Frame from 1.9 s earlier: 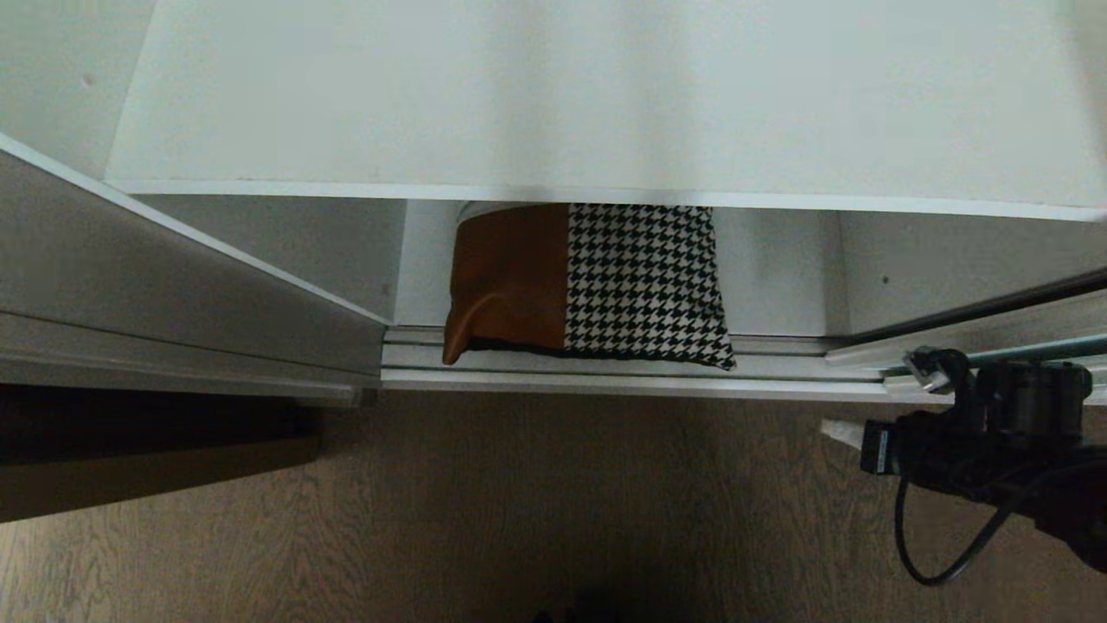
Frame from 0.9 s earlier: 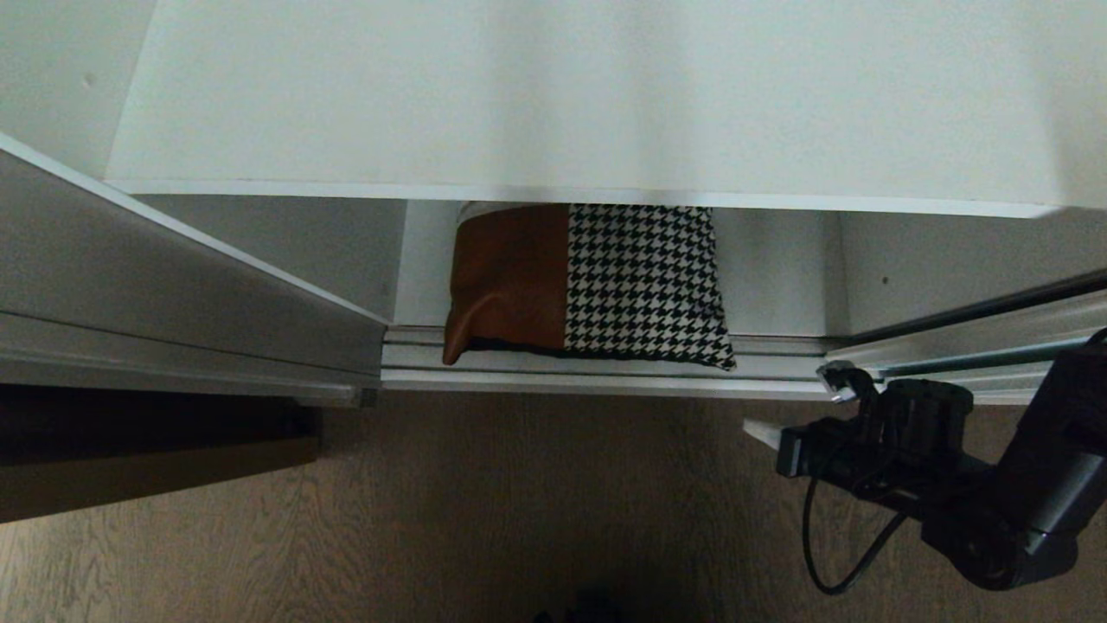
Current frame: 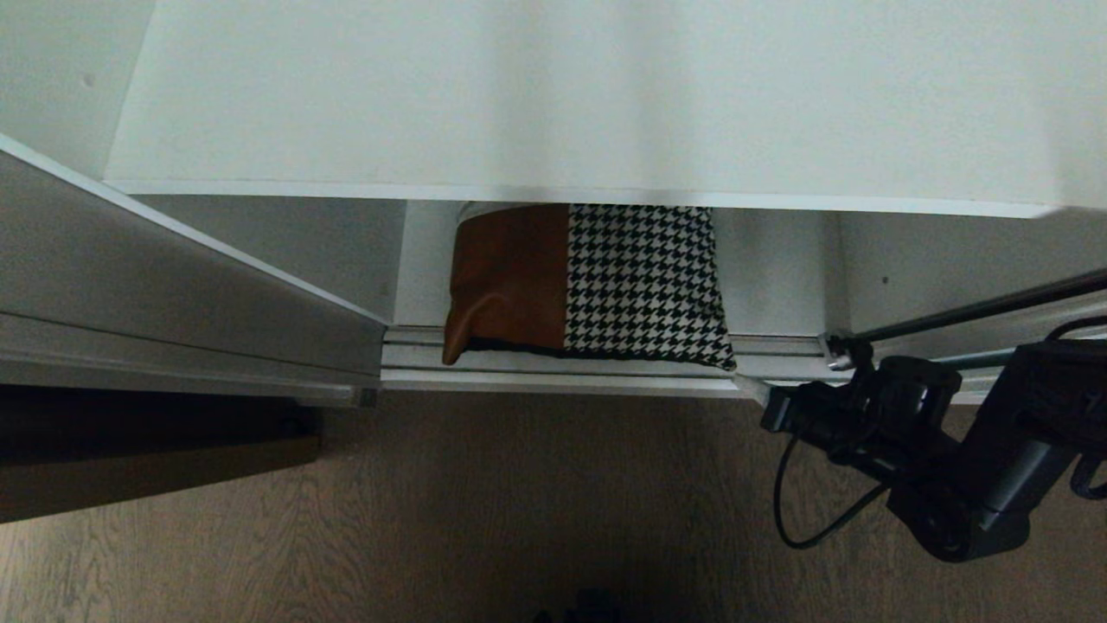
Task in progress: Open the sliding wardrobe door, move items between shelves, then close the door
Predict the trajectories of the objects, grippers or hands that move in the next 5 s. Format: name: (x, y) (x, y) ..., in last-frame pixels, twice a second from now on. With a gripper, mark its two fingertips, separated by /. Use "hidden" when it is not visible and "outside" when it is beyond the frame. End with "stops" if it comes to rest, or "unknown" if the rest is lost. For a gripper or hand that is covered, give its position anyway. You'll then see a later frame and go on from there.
brown and houndstooth patchwork cushion: (586, 260) (586, 260) (586, 260) (586, 260) (586, 260) (586, 260) (586, 260) (590, 265) (595, 273) (600, 279) (605, 286)
robot's right gripper: (736, 384)/(736, 384) (729, 380)/(736, 381) (718, 363)/(745, 366) (697, 358)/(729, 364) (688, 338)/(721, 342) (687, 343)/(722, 348) (678, 351)/(707, 355) (690, 351)/(692, 351) (699, 368)/(702, 368) (699, 402)/(702, 402) (710, 399)/(713, 400)

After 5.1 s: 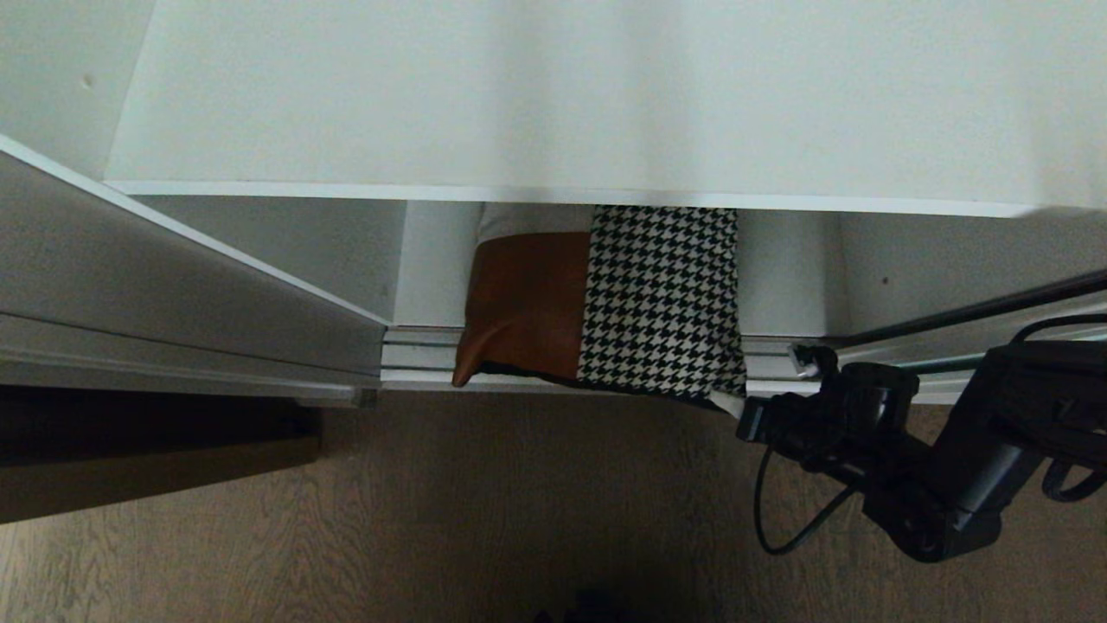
brown and houndstooth patchwork cushion: (605, 287) (616, 296) (619, 299) (622, 301) (627, 304) (631, 307) (636, 311) stops
robot's left gripper: outside outside outside (289, 561)/(290, 560) (418, 509)/(419, 509) (479, 486)/(480, 486) (472, 454)/(497, 452) (474, 431)/(518, 426) (501, 424)/(550, 421) (508, 405)/(560, 408) (516, 382)/(568, 387)
robot's right gripper: (713, 400)/(716, 400) (731, 405)/(734, 406) (738, 406)/(742, 406) (742, 402)/(745, 403) (753, 401)/(756, 402) (756, 407)/(760, 408) stops

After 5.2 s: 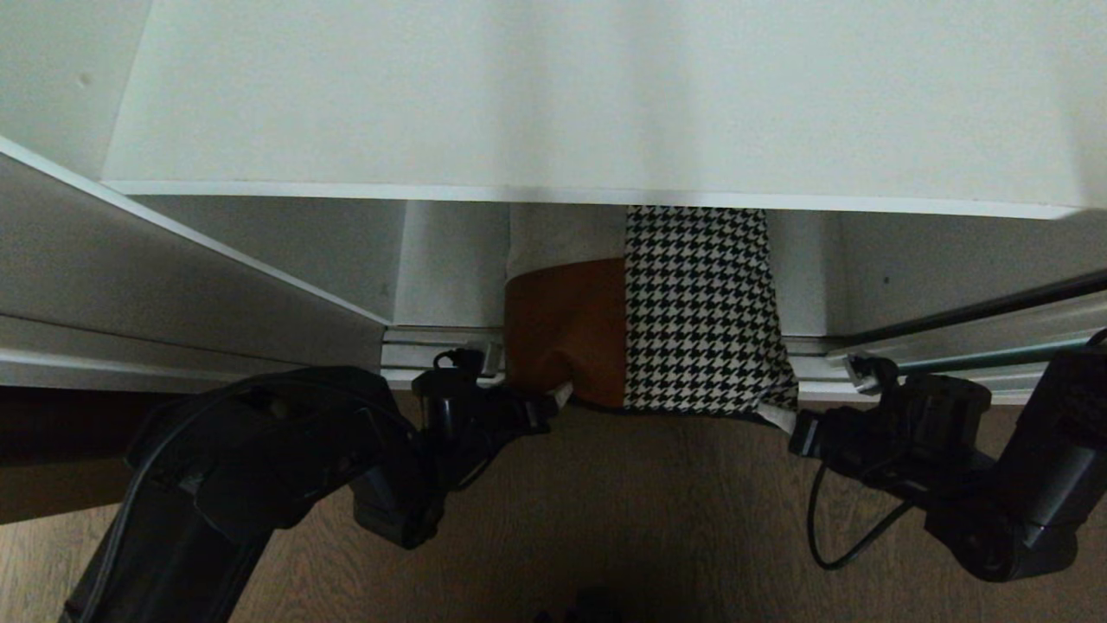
brown and houndstooth patchwork cushion: (642, 306) (642, 303) (645, 309) (646, 314) (644, 318) (646, 318) (650, 327) (656, 340) (661, 353) (673, 371) (685, 388)
robot's left gripper: (518, 380)/(568, 386) (528, 371)/(548, 372) (543, 384)/(551, 385) (544, 399)/(552, 400) (548, 404)/(557, 405) (542, 398)/(551, 398) (533, 405)/(543, 404) (530, 401)/(540, 401) (527, 415)/(538, 415) (544, 428)/(555, 430) (548, 420)/(560, 422)
robot's right gripper: (760, 414)/(763, 414) (759, 416)/(762, 416) (757, 418)/(760, 418) (754, 427)/(757, 428) (763, 426)/(766, 426) (772, 422)/(775, 422) (782, 420)/(785, 420) (808, 411)/(811, 411) (836, 408)/(839, 408) (852, 419)/(854, 418) (849, 449)/(851, 447)

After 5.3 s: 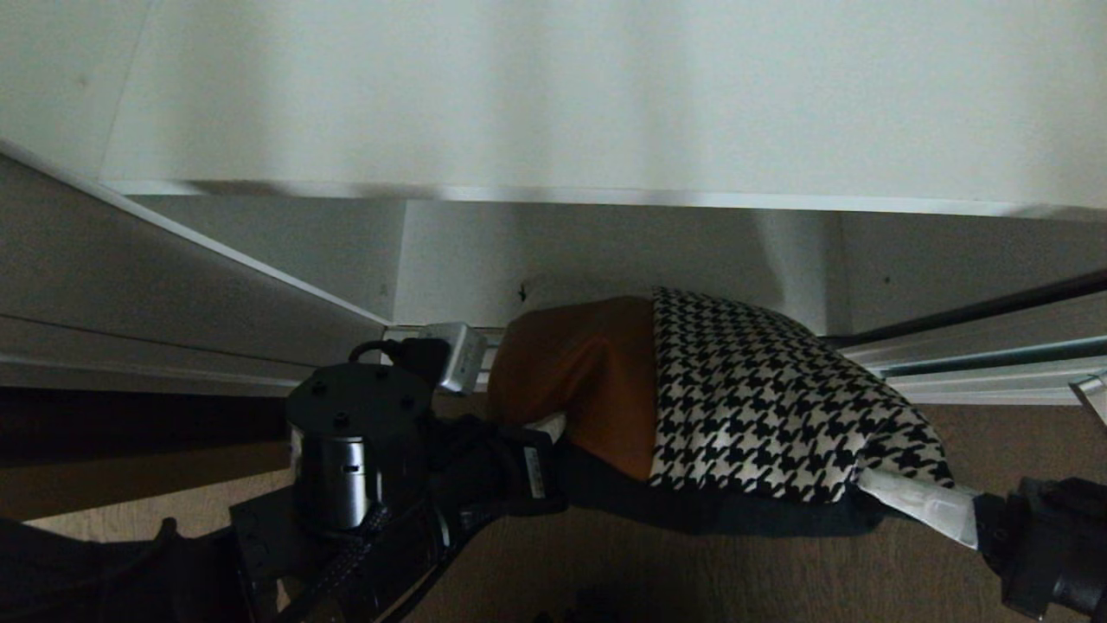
brown and houndstooth patchwork cushion: (694, 400) (707, 411) (709, 414) (709, 418) (708, 420) (707, 429) (705, 428) (704, 431) stops
robot's right gripper: (865, 475)/(867, 473) (888, 489)/(890, 486) (892, 490)/(893, 487) (893, 492)/(894, 489) (892, 496)/(893, 493) (892, 498)/(894, 495) stops

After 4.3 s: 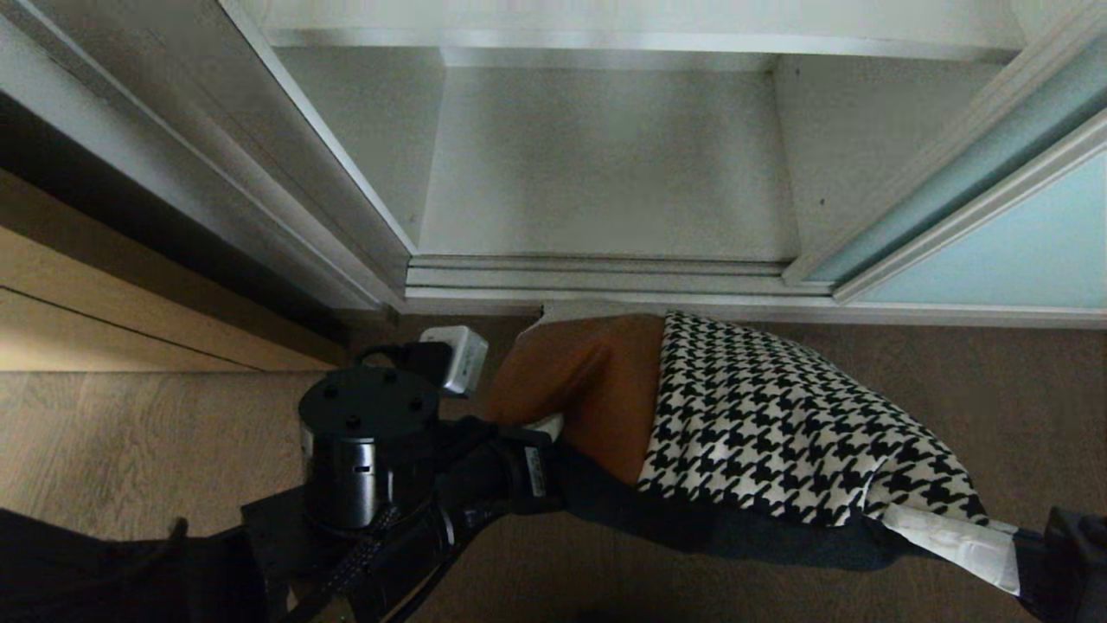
brown and houndstooth patchwork cushion: (702, 431) (704, 437) (706, 445) (706, 454) (707, 460) (707, 466) (707, 470) (706, 475) (707, 478) (707, 479) (702, 439)

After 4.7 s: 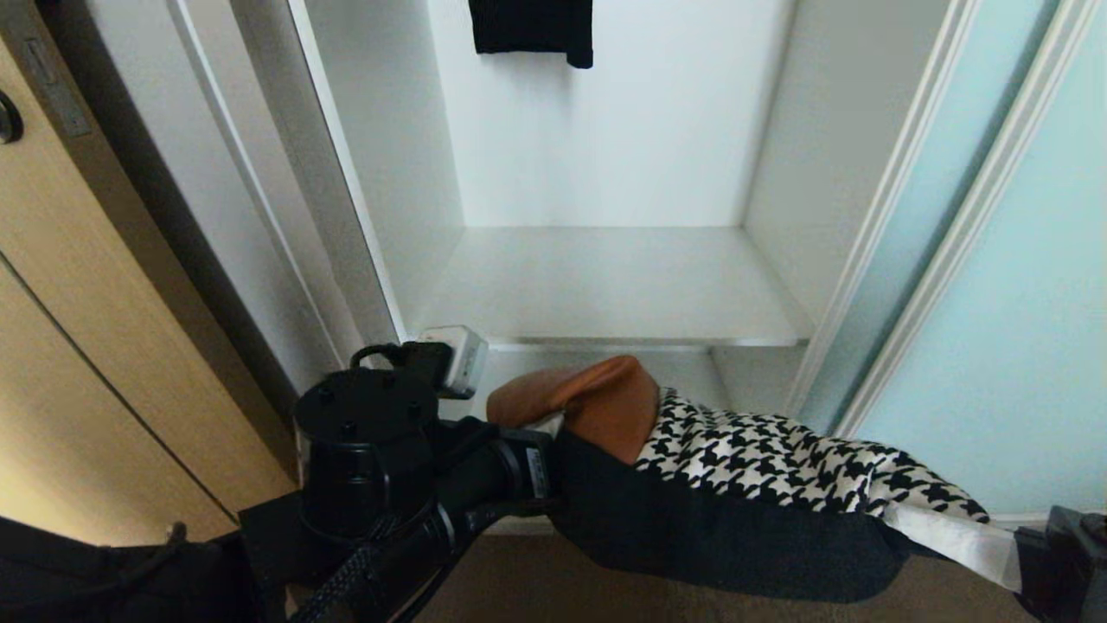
brown and houndstooth patchwork cushion: (707, 479) (699, 419) (690, 359) (678, 300) (633, 262) (606, 253) (599, 291) (592, 301) stops
robot's left gripper: (543, 410)/(555, 411) (543, 389)/(556, 390) (541, 329)/(554, 329) (518, 243)/(530, 241) (490, 213)/(501, 210) (494, 224)/(503, 221) (501, 293)/(509, 291) (498, 320)/(506, 318) (490, 335)/(498, 334) (486, 336)/(494, 335) (482, 317)/(490, 316)
robot's right gripper: (890, 496)/(891, 494) (890, 469)/(891, 467) (874, 384)/(876, 383) (842, 250)/(844, 252) (767, 203)/(769, 205) (722, 214)/(725, 216) (713, 281)/(716, 283) (700, 316)/(702, 317) (694, 327)/(697, 327) stops

